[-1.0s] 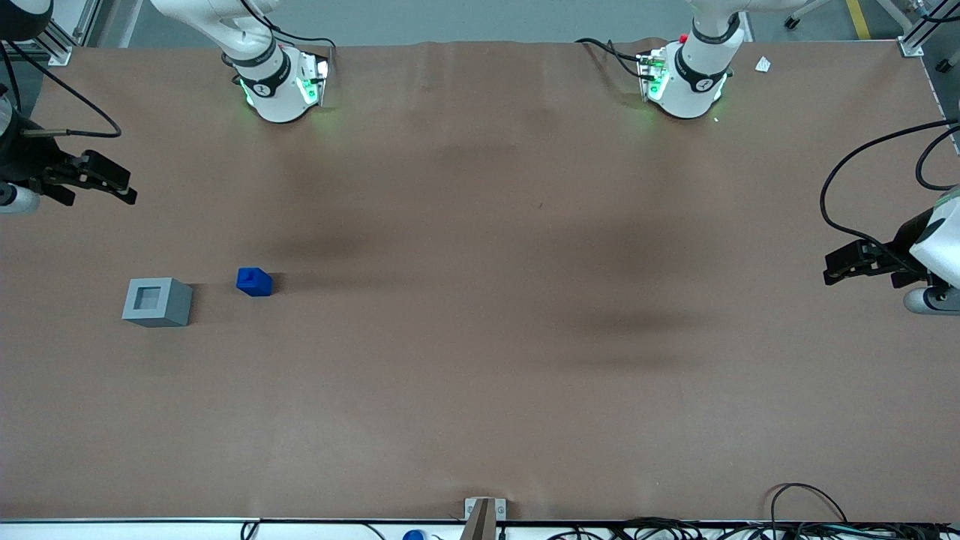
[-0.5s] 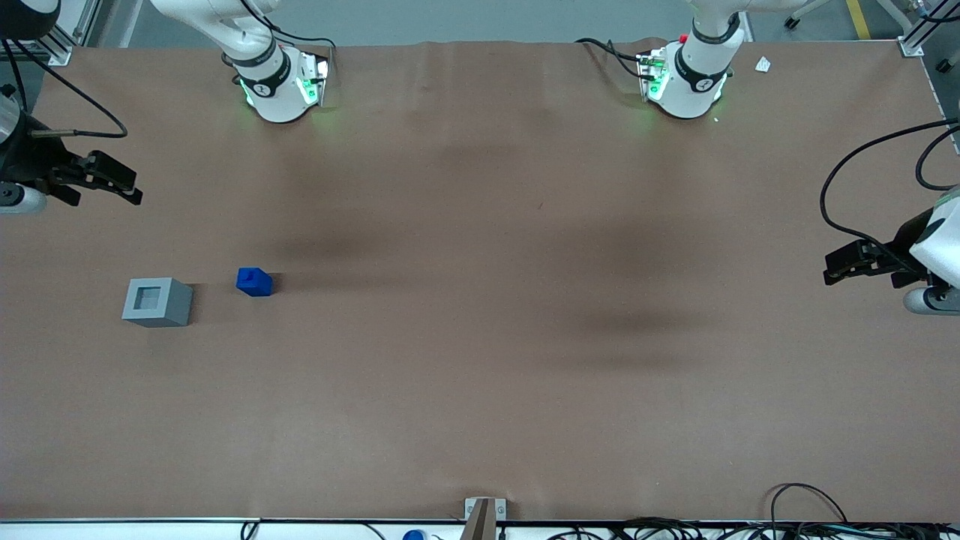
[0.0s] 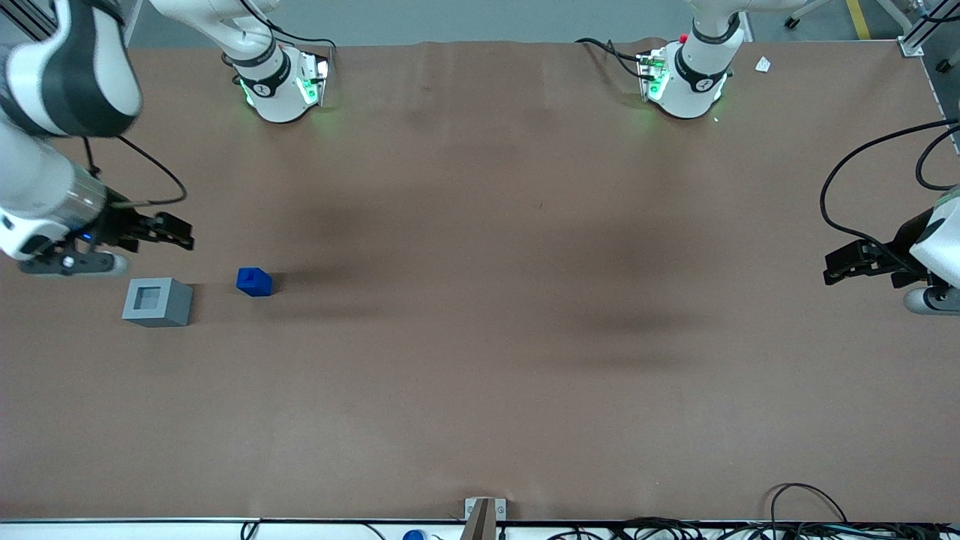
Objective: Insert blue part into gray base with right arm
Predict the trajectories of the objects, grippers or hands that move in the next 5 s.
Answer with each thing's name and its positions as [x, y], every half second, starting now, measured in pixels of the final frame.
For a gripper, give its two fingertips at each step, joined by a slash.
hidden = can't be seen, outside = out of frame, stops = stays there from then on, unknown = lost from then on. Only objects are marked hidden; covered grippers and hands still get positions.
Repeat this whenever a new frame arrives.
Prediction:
blue block part: [255, 282] [255, 282] [255, 282] [255, 282] [252, 284] [235, 287] [188, 288] [142, 290] stops
gripper: [139, 247]/[190, 245] [189, 271]/[233, 268] [215, 280]/[256, 278] [230, 283]/[266, 282] [240, 282]/[264, 281] [222, 288]/[244, 288] [151, 294]/[174, 294] [124, 288]/[147, 288] stops

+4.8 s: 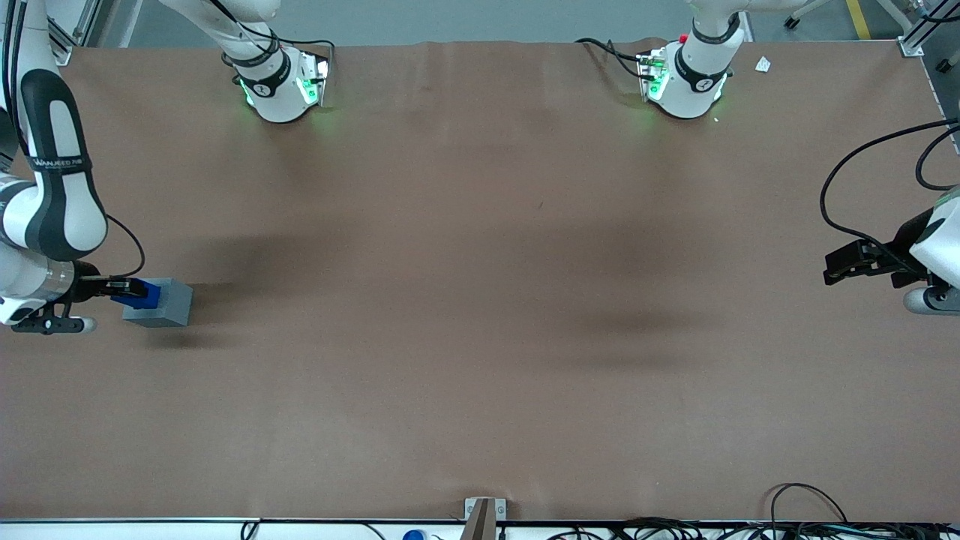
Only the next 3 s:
gripper: [123, 293]/[145, 293] [123, 294]/[145, 294] [124, 294]/[146, 294] [124, 295]/[146, 295] [120, 296]/[151, 296] [105, 283]/[150, 281] [129, 247]/[183, 243]

